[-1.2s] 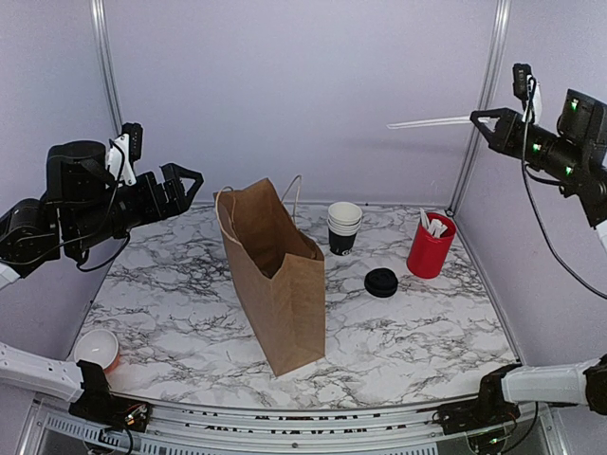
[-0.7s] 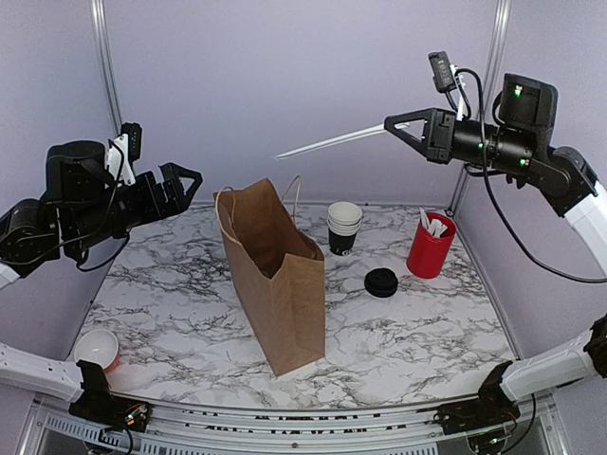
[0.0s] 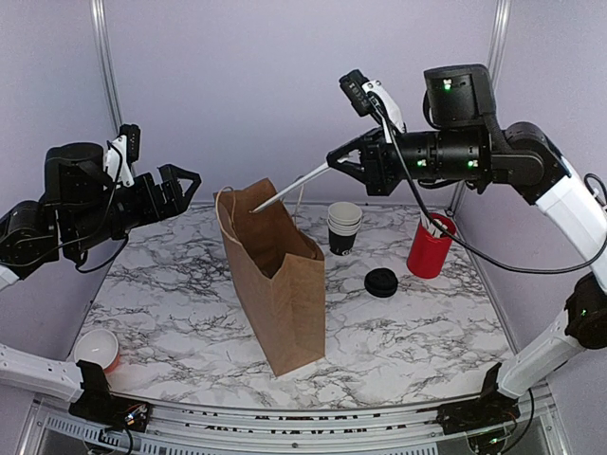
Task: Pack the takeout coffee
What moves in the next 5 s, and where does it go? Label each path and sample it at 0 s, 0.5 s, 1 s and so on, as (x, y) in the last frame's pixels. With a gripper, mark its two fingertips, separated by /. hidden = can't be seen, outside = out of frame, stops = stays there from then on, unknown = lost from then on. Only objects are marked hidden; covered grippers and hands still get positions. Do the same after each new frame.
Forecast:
robot's left gripper: (161, 192)/(198, 179) (161, 192)/(198, 178) (161, 192)/(198, 178) (160, 193)/(197, 180) (140, 208)/(176, 191) (118, 240)/(151, 223) (117, 261)/(151, 249) (112, 261)/(145, 250) (102, 258)/(135, 246) (104, 262)/(137, 253) (109, 255)/(141, 249)
robot's right gripper: (329, 160)/(329, 160) (303, 186)/(318, 173) (301, 186)/(326, 167) (329, 173)/(369, 153) (389, 194)/(427, 188) (413, 240)/(447, 238) (441, 249)/(473, 252) (445, 260)/(477, 261) (444, 272)/(477, 271) (447, 252)/(481, 255) (446, 250)/(480, 252)

